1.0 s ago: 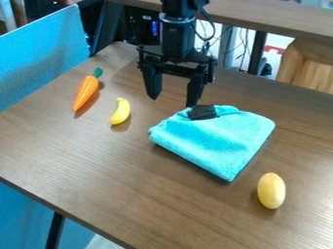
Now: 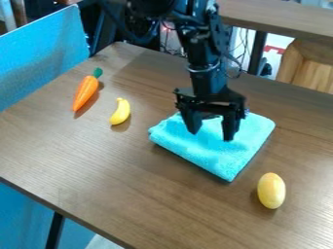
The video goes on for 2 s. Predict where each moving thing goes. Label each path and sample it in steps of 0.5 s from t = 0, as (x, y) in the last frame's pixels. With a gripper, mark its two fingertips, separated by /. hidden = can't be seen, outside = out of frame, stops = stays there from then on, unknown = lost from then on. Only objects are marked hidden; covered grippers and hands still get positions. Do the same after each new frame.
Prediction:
turquoise folded cloth: (213, 138) (199, 149) (184, 160) (162, 173) (135, 188)
small black-bristled brush: (212, 112) (198, 121) (184, 130) (162, 143) (135, 158)
black robot gripper: (194, 134)/(228, 141) (177, 150)/(210, 159) (160, 166)/(193, 178) (134, 174)/(167, 188) (103, 177)/(137, 192)

